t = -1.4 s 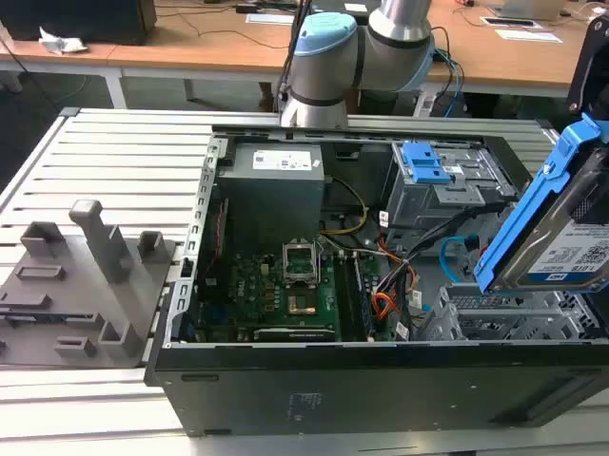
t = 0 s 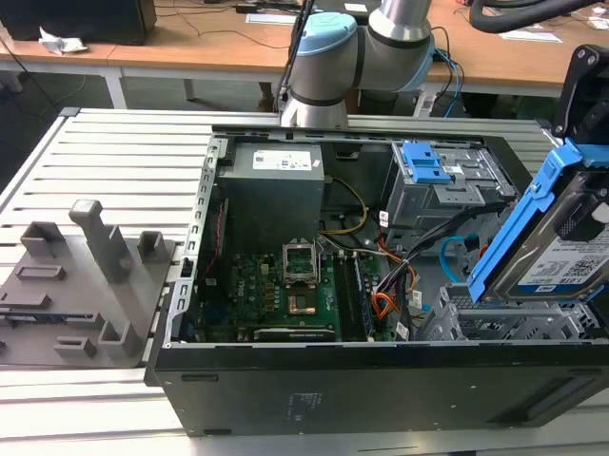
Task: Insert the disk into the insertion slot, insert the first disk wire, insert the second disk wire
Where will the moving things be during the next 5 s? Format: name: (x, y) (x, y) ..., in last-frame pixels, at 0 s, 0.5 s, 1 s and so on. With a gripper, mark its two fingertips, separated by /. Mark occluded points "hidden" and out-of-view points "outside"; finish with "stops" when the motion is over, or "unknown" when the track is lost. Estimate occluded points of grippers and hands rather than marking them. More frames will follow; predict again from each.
hard disk in blue caddy: (555, 229) (551, 233) (547, 238) (542, 242) (538, 244) (533, 247) (528, 249) (524, 253) (519, 258) (515, 264) (509, 276)
gripper: (554, 203)/(573, 229) (550, 208)/(569, 234) (548, 212)/(566, 238) (544, 217)/(562, 242) (541, 221)/(559, 246) (537, 222)/(554, 247) (528, 216)/(543, 240) (521, 221)/(536, 244) (517, 227)/(531, 250) (512, 235)/(526, 257) (506, 243)/(519, 266)

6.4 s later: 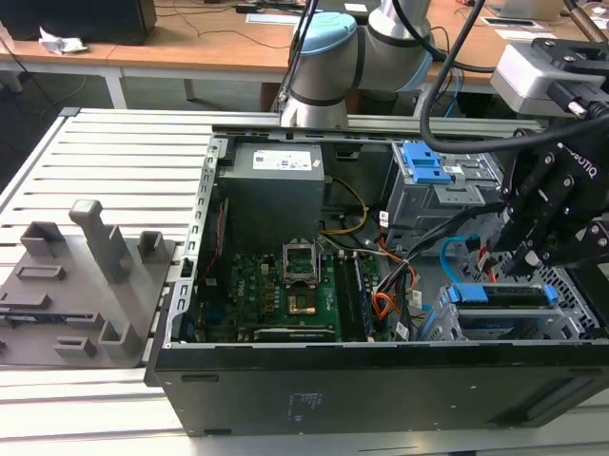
gripper: (504, 242)/(520, 271) (511, 256)/(511, 257) (511, 256)/(511, 257) (517, 256)/(518, 257) (509, 267)/(509, 268) (503, 275)/(503, 276) (501, 278)/(502, 279) (502, 279)/(502, 279) (502, 279)/(502, 279) (502, 278)/(502, 279) (497, 268)/(508, 290)

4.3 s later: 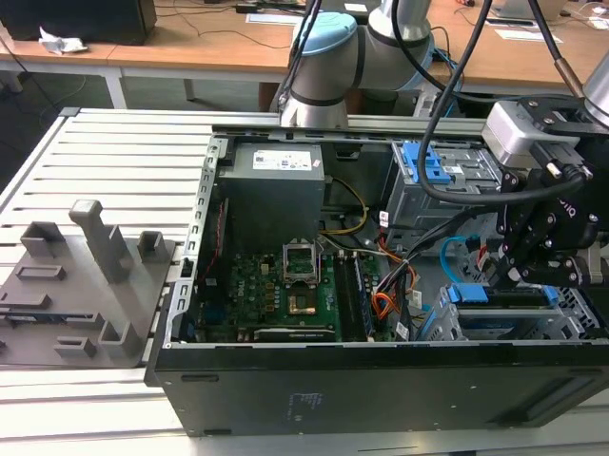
gripper: (502, 279)/(502, 279) (499, 273)/(505, 285) (496, 265)/(509, 292) (515, 264)/(530, 291) (525, 264)/(540, 291) (527, 262)/(542, 289) (531, 256)/(548, 283) (531, 254)/(547, 281) (521, 239)/(536, 264) (512, 230)/(527, 254) (510, 230)/(524, 253)

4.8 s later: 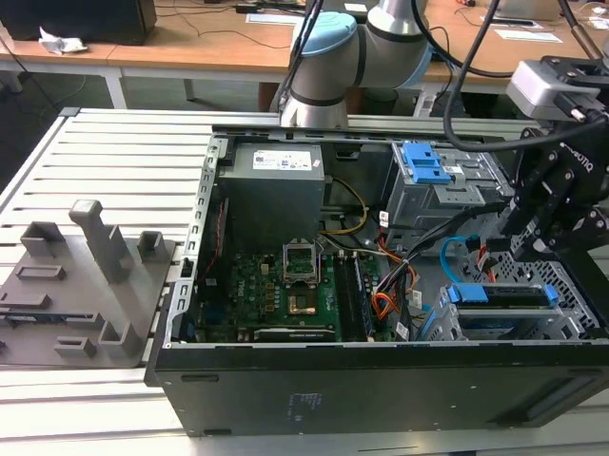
gripper: (511, 230)/(525, 253) (509, 229)/(523, 253) (501, 225)/(514, 248) (492, 230)/(505, 253) (492, 232)/(504, 254) (495, 241)/(499, 247) (495, 241)/(499, 247) (495, 240)/(501, 252) (501, 252)/(508, 264) (503, 254)/(509, 265) (503, 256)/(507, 262)

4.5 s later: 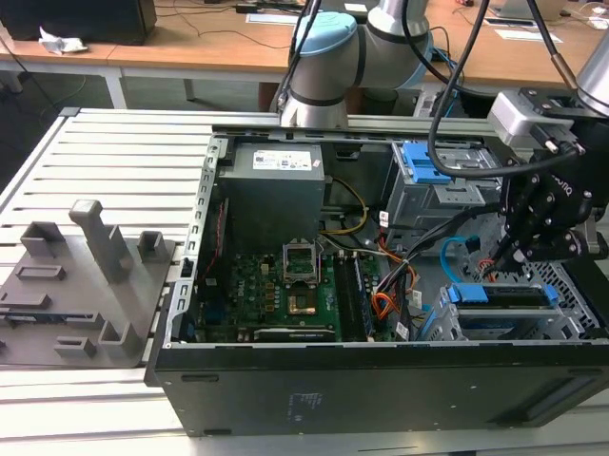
red and orange disk power wire with black connector: (490, 267) (492, 269) (495, 270) (497, 272) (499, 275) (503, 281) (506, 285) (507, 285) (507, 284) (503, 280) (502, 279)
gripper: (503, 254)/(509, 265) (503, 256)/(507, 262) (506, 256)/(510, 262) (510, 261)/(514, 268) (516, 272)/(520, 278) (521, 280)/(525, 287) (525, 287)/(529, 294) (529, 289)/(533, 296) (529, 289)/(533, 296) (523, 278)/(526, 285) (523, 276)/(526, 283)

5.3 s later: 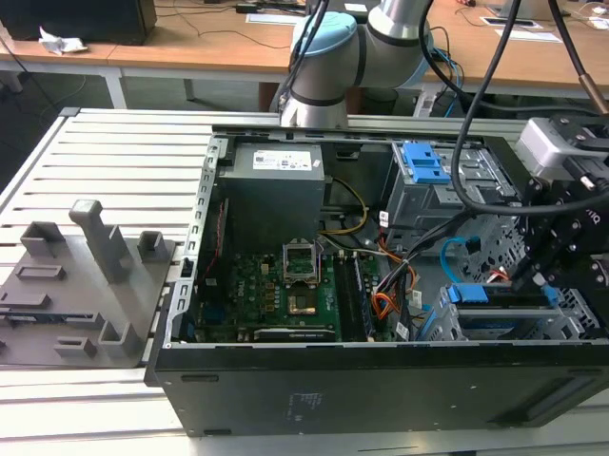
gripper: (522, 276)/(525, 282) (521, 276)/(524, 283) (521, 280)/(525, 286) (521, 280)/(525, 287) (521, 275)/(528, 288) (540, 261)/(540, 262) (519, 262)/(519, 262) (506, 262)/(507, 263) stops

